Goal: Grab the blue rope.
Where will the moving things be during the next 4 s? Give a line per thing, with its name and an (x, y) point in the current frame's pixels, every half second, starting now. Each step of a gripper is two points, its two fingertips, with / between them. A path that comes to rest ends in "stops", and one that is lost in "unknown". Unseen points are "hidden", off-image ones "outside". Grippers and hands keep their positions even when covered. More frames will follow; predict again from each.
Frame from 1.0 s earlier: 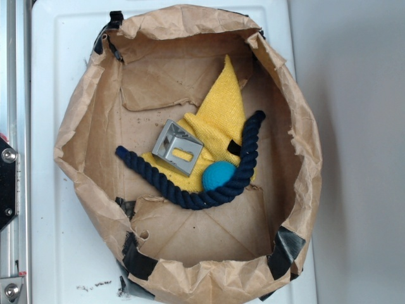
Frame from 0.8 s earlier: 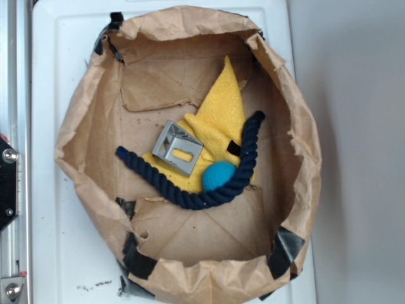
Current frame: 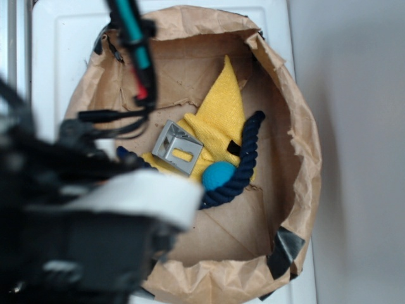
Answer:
dark blue rope: (202, 175) (202, 175) (202, 175) (202, 175) (202, 175) (204, 175) (216, 175) (214, 169) (195, 141)
yellow cloth: (209, 136) (209, 136) (209, 136) (209, 136) (210, 136) (213, 137) (222, 138) (223, 138) (218, 138)
metal corner bracket: (178, 148) hidden hidden hidden hidden (192, 158) (211, 158) (211, 160) hidden
light blue ball: (220, 178) (220, 178) (220, 178) (220, 178) (221, 178) (224, 178) (240, 179) (240, 180) (234, 185)
black robot gripper: (89, 212)/(85, 291) (153, 154)/(156, 225) (165, 141)/(168, 208) (162, 146)/(165, 207) (168, 161)/(167, 212) (182, 174)/(179, 216) (209, 181)/(206, 214) (207, 181)/(205, 201) (195, 142)/(194, 163)

